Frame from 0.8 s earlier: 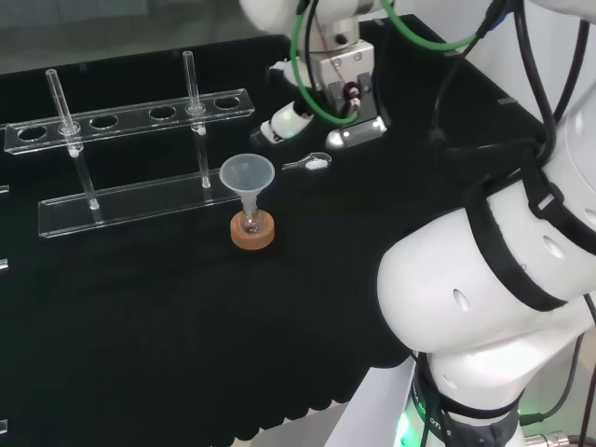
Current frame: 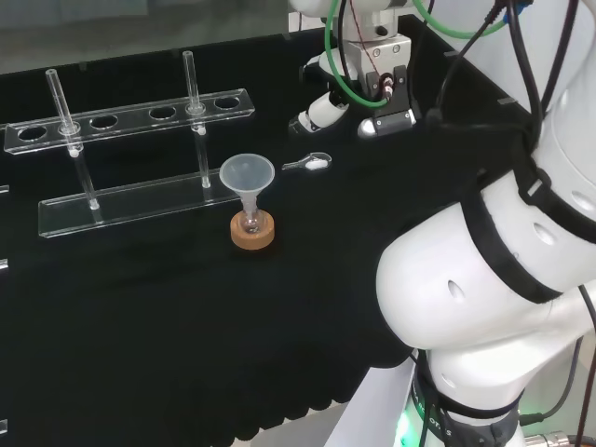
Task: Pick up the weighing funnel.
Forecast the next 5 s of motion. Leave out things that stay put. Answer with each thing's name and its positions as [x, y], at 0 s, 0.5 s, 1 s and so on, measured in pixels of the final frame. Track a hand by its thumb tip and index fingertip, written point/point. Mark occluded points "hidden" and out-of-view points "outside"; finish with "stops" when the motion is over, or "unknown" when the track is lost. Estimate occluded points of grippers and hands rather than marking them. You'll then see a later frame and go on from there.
white robot hand: [292, 127]/[303, 76] [304, 122]/[310, 80] [304, 137]/[311, 97] [304, 153]/[312, 114] [305, 163]/[311, 127] [307, 167]/[310, 131] [309, 171]/[308, 136] [310, 173]/[309, 141] [310, 174]/[311, 145] stops

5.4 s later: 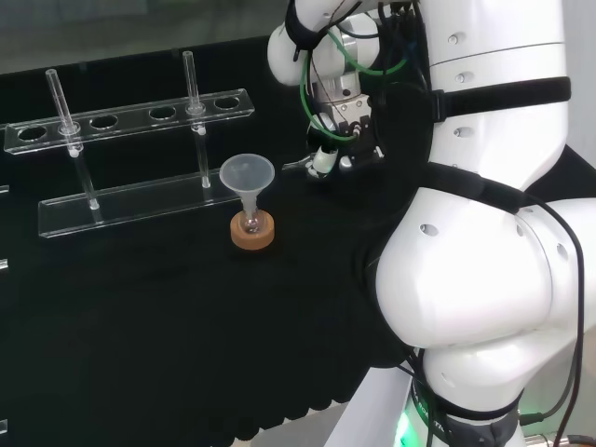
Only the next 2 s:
glass weighing funnel with white powder: [308, 162] [308, 162] [309, 151] [314, 136] [320, 124]
white robot hand: [309, 174]/[313, 150] [309, 174]/[314, 151] [310, 163]/[316, 140] [317, 147]/[323, 125] [323, 136]/[330, 114]

